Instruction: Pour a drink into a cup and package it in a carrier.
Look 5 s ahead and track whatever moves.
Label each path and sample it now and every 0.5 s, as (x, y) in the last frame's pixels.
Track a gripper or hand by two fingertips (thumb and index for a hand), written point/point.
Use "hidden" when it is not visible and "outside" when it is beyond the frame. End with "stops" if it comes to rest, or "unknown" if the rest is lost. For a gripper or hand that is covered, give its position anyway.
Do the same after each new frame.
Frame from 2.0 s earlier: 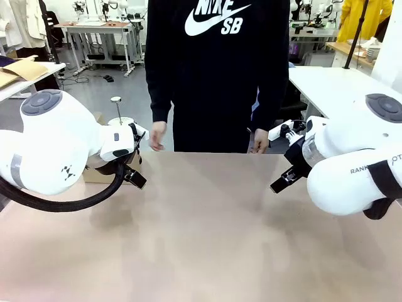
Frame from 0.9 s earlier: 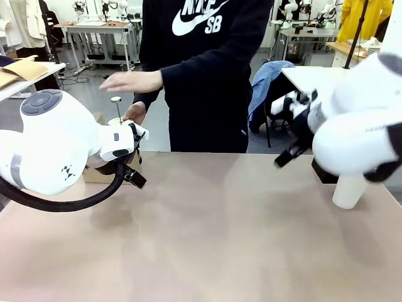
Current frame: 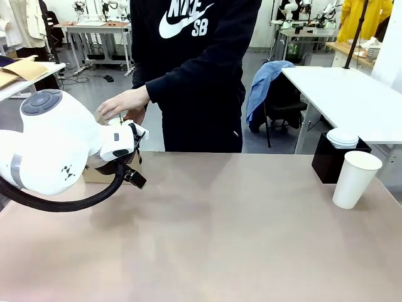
glass French press: (124, 140) (124, 140) (124, 140) (131, 139) (140, 97) (147, 86) (155, 90) (168, 93) (182, 94) (187, 95) (190, 96)
white paper cup: (355, 179) (355, 179) (355, 179) (355, 179) (355, 179) (355, 179) (355, 179) (353, 179) (350, 178) (348, 179) (347, 180)
hand on the left: (124, 118)/(131, 126) (126, 120)/(132, 127) (128, 121)/(133, 128) (136, 118)/(139, 126) (140, 74)/(136, 82) (144, 62)/(139, 71) (152, 65)/(146, 73) (164, 66)/(158, 77) (178, 67)/(171, 79) (182, 67)/(176, 81) (185, 67)/(179, 81)
hand on the right: (112, 113)/(97, 111) (114, 118)/(102, 117) (116, 120)/(103, 118) (121, 113)/(109, 113) (138, 71)/(125, 67) (149, 58)/(136, 53) (157, 63)/(145, 59) (171, 65)/(160, 62) (186, 66)/(176, 64) (192, 67)/(183, 65) (195, 68)/(186, 66)
robot's right gripper: outside outside outside outside (388, 164)/(394, 181) (382, 166)/(387, 182) (374, 169)/(380, 184) (368, 168)/(372, 183) (357, 169)/(362, 183) (350, 173)/(357, 188) (339, 175)/(348, 190)

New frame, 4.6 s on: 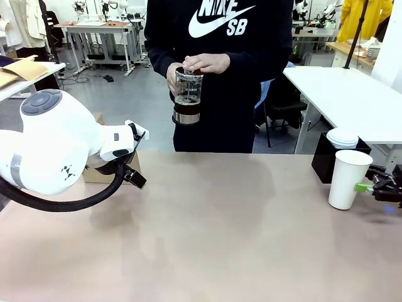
glass French press: (187, 96) (191, 97) (192, 97) (192, 97) (190, 96) (197, 93) (210, 93) (223, 94) (234, 98) (239, 102) (242, 105)
white paper cup: (348, 179) (346, 180) (346, 181) (346, 181) (323, 159) (275, 135) (263, 135) (261, 140) stops
hand on the left: (182, 67)/(176, 81) (186, 67)/(180, 81) (188, 67)/(181, 82) (188, 67)/(181, 82) (187, 67)/(180, 81) (190, 66)/(186, 80) (204, 68)/(200, 81) (220, 71)/(216, 81) (237, 74)/(231, 83) (247, 77)/(242, 85) (251, 78)/(247, 87)
hand on the right: (192, 67)/(183, 65) (196, 68)/(186, 66) (197, 68)/(188, 67) (197, 69)/(189, 67) (197, 68)/(189, 65) (199, 59)/(200, 65) (211, 58)/(217, 65) (225, 61)/(235, 67) (238, 68)/(252, 77) (246, 72)/(264, 87) (248, 75)/(267, 92)
robot's right gripper: (348, 173)/(355, 188) (337, 175)/(346, 191) (333, 179)/(342, 193) (333, 179)/(341, 192) (315, 158)/(315, 169) (264, 130)/(256, 134) (259, 129)/(251, 133) (258, 138)/(249, 143) stops

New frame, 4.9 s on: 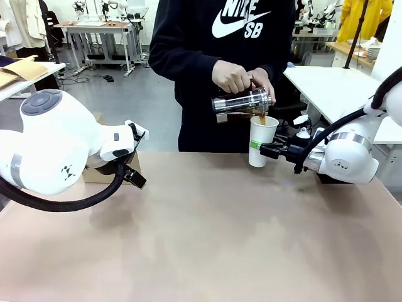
glass French press: (242, 104) (241, 105) (240, 105) (231, 107) (192, 115) (148, 126) (117, 137) stops
hand on the left: (252, 77)/(248, 87) (249, 78)/(245, 87) (247, 79)/(241, 88) (236, 81)/(230, 90) (192, 88)/(186, 100) (148, 98)/(147, 110) (119, 111)/(125, 119) (135, 135)/(135, 140) (151, 150)/(146, 154) (171, 150)/(165, 154) (213, 148)/(206, 151)
hand on the right: (249, 75)/(268, 93) (247, 75)/(266, 91) (246, 75)/(264, 89) (237, 74)/(251, 88) (195, 75)/(197, 89) (159, 81)/(152, 96) (163, 100)/(158, 115) (219, 123)/(220, 130) outside (319, 118)/(330, 121) (326, 126)/(338, 130)

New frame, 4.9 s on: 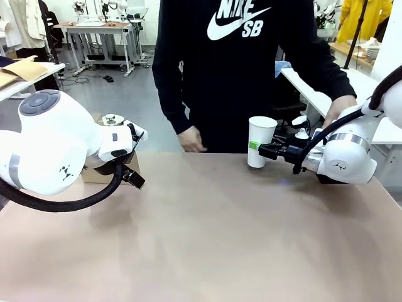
white paper cup: (261, 141) (261, 141) (261, 141) (261, 141) (261, 141) (261, 141) (261, 141) (261, 141) (261, 140) (265, 126) (276, 91)
white plastic lid: hidden hidden (288, 90) (263, 120) (263, 122) (263, 122) (263, 122) (263, 121) (263, 121) (268, 104) (280, 63)
hand on the left: (206, 149)/(199, 152) (240, 142)/(234, 147) (244, 150)/(247, 167) (249, 154)/(252, 169) (249, 154)/(252, 168) (245, 150)/(244, 164) (195, 148)/(191, 155) (159, 149)/(155, 152) (164, 149)/(160, 153) (162, 142)/(159, 146) (136, 124)/(139, 130)
hand on the right: (324, 127)/(336, 130) (331, 123)/(344, 129) (275, 84)/(291, 86) (248, 115)/(258, 124) (250, 117)/(257, 127) (256, 108)/(264, 115) outside (244, 146)/(245, 150) outside outside outside
robot's right gripper: (258, 139)/(250, 144) (258, 139)/(250, 144) (258, 139)/(250, 144) (258, 139)/(250, 144) (258, 139)/(250, 144) (258, 140)/(250, 145) (258, 140)/(250, 145) (258, 140)/(250, 145) (258, 140)/(250, 145) (262, 128)/(254, 134) (274, 88)/(266, 95)

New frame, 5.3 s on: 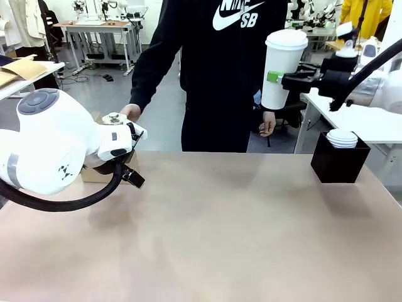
glass French press: (118, 138) (185, 124) (280, 108) (308, 82) (314, 66) hidden hidden hidden hidden hidden hidden
hand on the left: (121, 114)/(126, 121) (187, 96)/(180, 109) (266, 93)/(266, 107) outside outside outside outside outside outside outside outside
hand on the right: (265, 132)/(261, 135) (256, 122)/(253, 125) (238, 113)/(242, 111) outside outside (313, 52)/(319, 59) outside outside outside outside (279, 113)/(284, 116)
robot's left gripper: (144, 188)/(123, 173) (144, 188)/(123, 173) (144, 188)/(123, 173) (144, 188)/(123, 173) (141, 172)/(118, 159) (127, 126)/(97, 116) (103, 97)/(71, 93) (111, 115)/(82, 113) (110, 127)/(94, 126) (105, 122)/(94, 122) (104, 125)/(104, 125)

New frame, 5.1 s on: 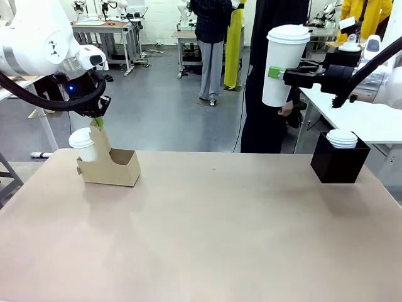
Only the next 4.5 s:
white paper cup: (283, 67) (283, 67) (283, 67) (283, 67) (283, 67) (283, 67) (283, 67) (282, 68) (272, 83) (254, 113)
white plastic lid: (288, 33) (288, 33) (288, 33) (288, 33) (288, 33) (288, 33) (288, 33) (287, 35) (277, 52) (257, 85)
brown cardboard cup carrier: (109, 160) (109, 161) (121, 146) (149, 158) (190, 188) (195, 195) (201, 202) stops
white lidded paper cup: (89, 153) (89, 153) (99, 139) (127, 150) (169, 177) (176, 184) (183, 191) stops
hand on the right: (279, 113)/(284, 116) (285, 112)/(290, 115) (286, 112)/(291, 115) (286, 112)/(291, 115) (286, 112)/(291, 115) (287, 112)/(292, 115) (287, 112)/(292, 115) (287, 112)/(292, 114) (285, 111)/(290, 113) (270, 106)/(275, 109)
robot's left gripper: (105, 125)/(104, 124) (105, 125)/(105, 125) (114, 109)/(113, 109) (143, 109)/(142, 110) (187, 141)/(187, 141) (207, 164)/(206, 164) (208, 164)/(208, 164) (211, 159)/(203, 158) (211, 134)/(185, 133) (151, 130)/(123, 119)
robot's right gripper: (278, 65)/(270, 70) (278, 65)/(270, 70) (278, 65)/(270, 70) (278, 65)/(270, 70) (278, 65)/(270, 70) (278, 65)/(270, 70) (278, 65)/(270, 70) (278, 65)/(270, 70) (264, 83)/(259, 88) (243, 114)/(243, 121)

